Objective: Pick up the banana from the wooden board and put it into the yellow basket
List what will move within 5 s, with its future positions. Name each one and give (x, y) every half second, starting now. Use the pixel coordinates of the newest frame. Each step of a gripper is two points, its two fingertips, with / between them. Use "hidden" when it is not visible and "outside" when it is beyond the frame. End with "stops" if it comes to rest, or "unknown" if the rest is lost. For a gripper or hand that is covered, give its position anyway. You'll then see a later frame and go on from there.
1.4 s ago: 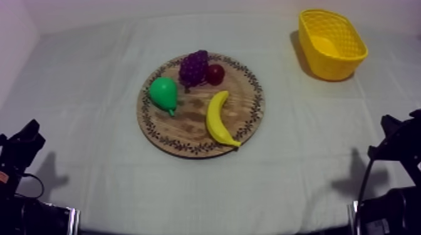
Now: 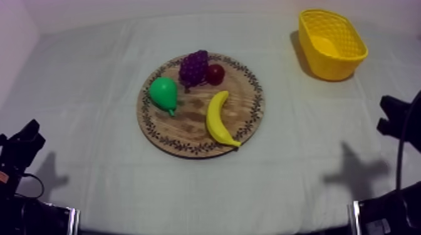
robot's right gripper: (383, 101)/(383, 101) (354, 57)/(354, 57) (284, 70)/(284, 70) (253, 72)/(269, 70) (233, 79)/(279, 71) (216, 89)/(260, 74) (201, 108)/(241, 91) (194, 107)/(233, 95) (194, 117)/(233, 105) (205, 122)/(232, 110) (211, 124)/(223, 116)

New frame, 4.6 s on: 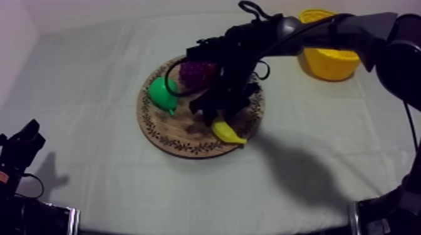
yellow banana: (221, 121) (226, 117) (247, 65) (290, 49) (333, 33) (339, 33) (337, 41) (335, 47) hidden hidden hidden
robot's right gripper: (207, 122)/(230, 112) (211, 121)/(223, 113) (231, 67)/(245, 63) (294, 21)/(307, 22) (327, 23)/(338, 26) (325, 28)/(337, 30) (323, 34)/(336, 37) (331, 33)/(335, 34) (370, 43)/(370, 43) (380, 86)/(380, 86) (382, 117)/(382, 117)

